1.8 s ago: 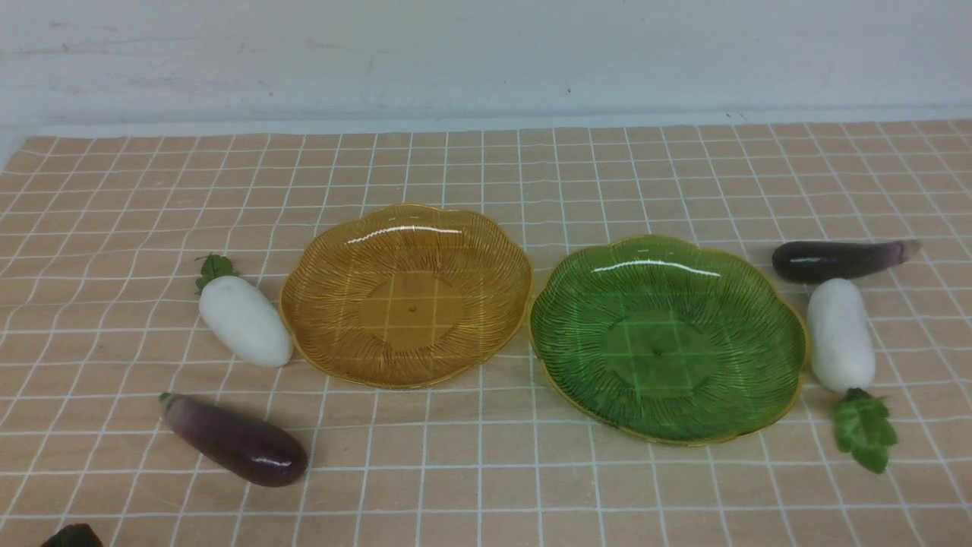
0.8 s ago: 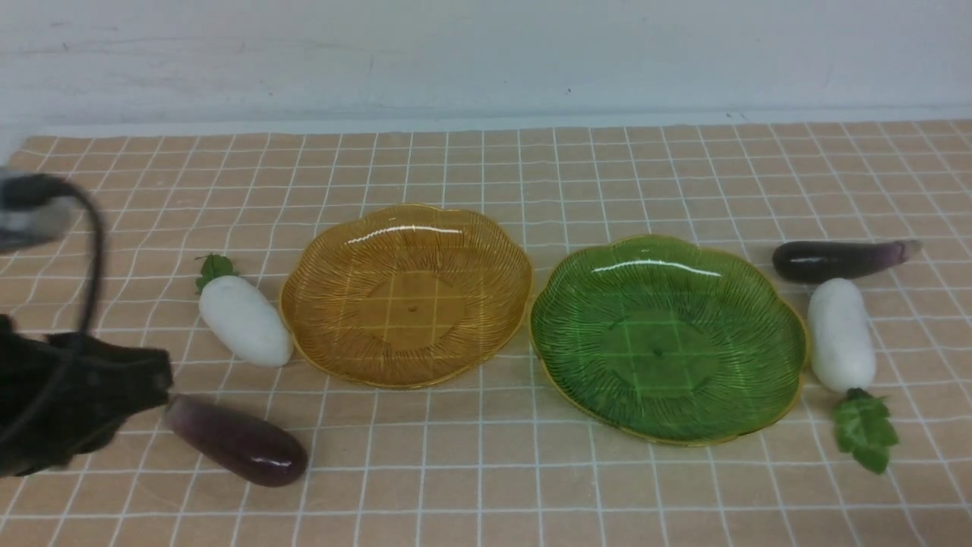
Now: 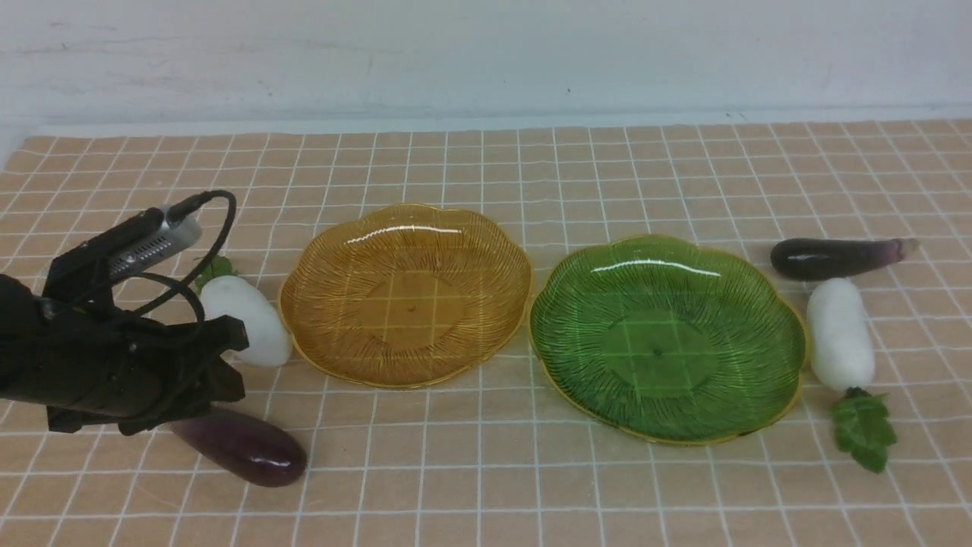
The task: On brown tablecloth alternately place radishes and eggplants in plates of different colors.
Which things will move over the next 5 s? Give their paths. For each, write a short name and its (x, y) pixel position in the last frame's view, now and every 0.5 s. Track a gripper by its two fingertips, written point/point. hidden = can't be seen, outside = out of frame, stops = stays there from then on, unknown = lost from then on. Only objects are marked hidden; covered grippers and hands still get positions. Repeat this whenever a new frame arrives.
purple eggplant: (237, 442) (215, 459) (194, 475) (302, 307) (365, 291) (377, 296) (388, 298) (374, 293) stops
dark purple eggplant: (840, 260) (840, 260) (840, 260) (840, 260) (840, 260) (840, 260) (840, 260) (829, 178) (643, 49) (486, 206) (454, 258)
robot's left gripper: (187, 447)/(256, 405) (190, 451)/(224, 438) (355, 221)/(386, 218) (366, 251)/(419, 251) (376, 239)/(376, 239) (379, 240)/(379, 240) (236, 147)/(236, 147) (126, 265)/(126, 265) (154, 248)/(157, 247) (184, 270)/(231, 252) (208, 305)/(260, 279)
robot's right gripper: outside outside outside outside (886, 187)/(943, 225) (831, 246)/(875, 287) outside (454, 171)/(483, 179) (439, 93)/(492, 121) outside (775, 46)/(776, 46)

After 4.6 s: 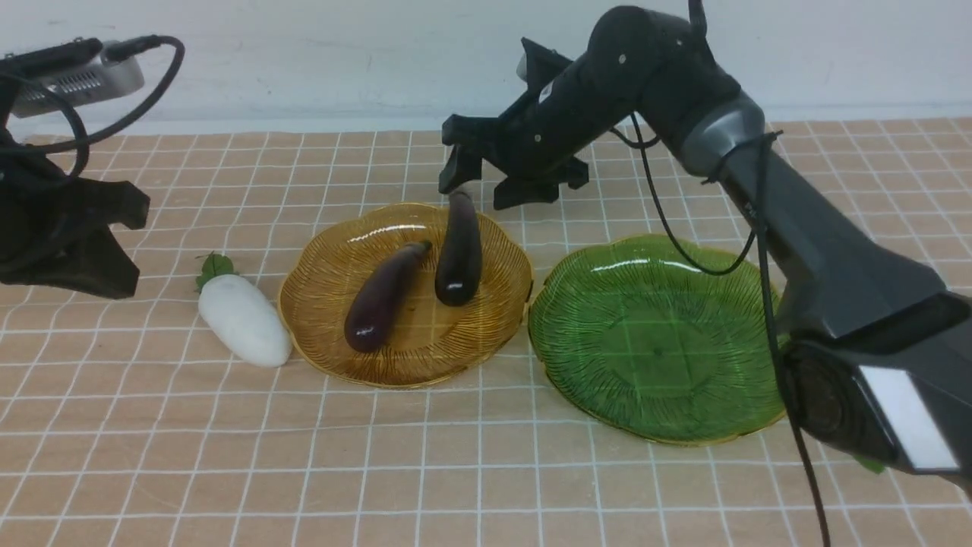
white radish with small leaves: (241, 316) (242, 316) (243, 317) (246, 319) (166, 284) (562, 254) (594, 292) (627, 331) (630, 339) stops
white radish with large leaves: (847, 359) (847, 359) (847, 359) (847, 359) (847, 359) (847, 359) (847, 359) (847, 359) (847, 359) (879, 320) (758, 299)
robot's left gripper: (190, 279)/(243, 256) (209, 308)/(260, 282) (227, 315)/(270, 290) (155, 269)/(192, 253) (560, 240)/(600, 236) (614, 291)/(677, 288) (555, 239)/(558, 239) (389, 199)/(389, 199) (340, 237)/(340, 237) (316, 212)/(316, 212) (237, 255)/(237, 255)
robot's right gripper: outside (818, 89)/(819, 89) outside outside outside outside (951, 240)/(963, 242) (830, 292)/(898, 306) (805, 321)/(862, 336) (727, 232)/(782, 242) (745, 214)/(825, 214)

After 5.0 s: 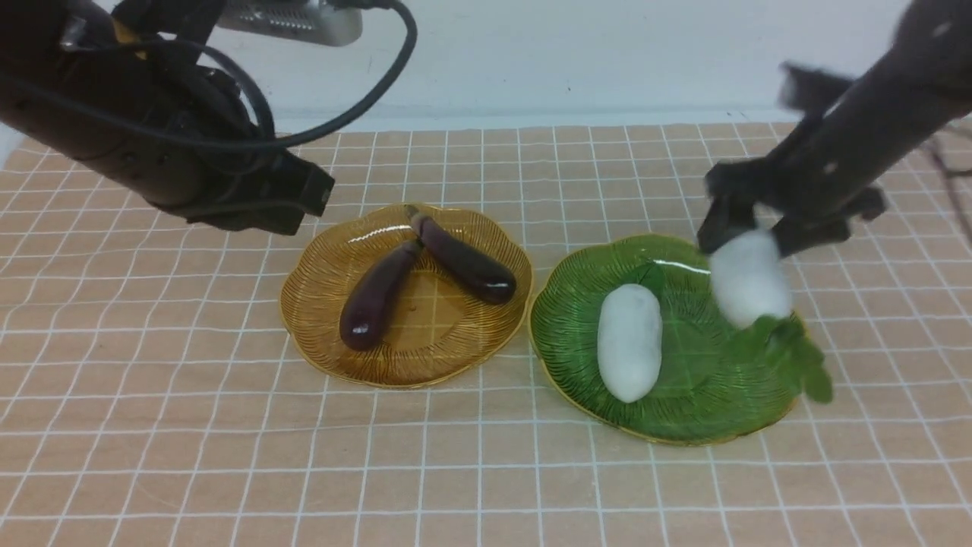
white radish with large leaves: (758, 299) (708, 363) (702, 365) stops
robot's left gripper: (237, 255)/(237, 255) (235, 255)/(235, 255) (170, 334)/(170, 334) (72, 467)/(72, 467) (37, 465)/(37, 465) outside stops
robot's right gripper: (745, 214)/(825, 214) outside outside outside outside outside outside outside outside outside outside

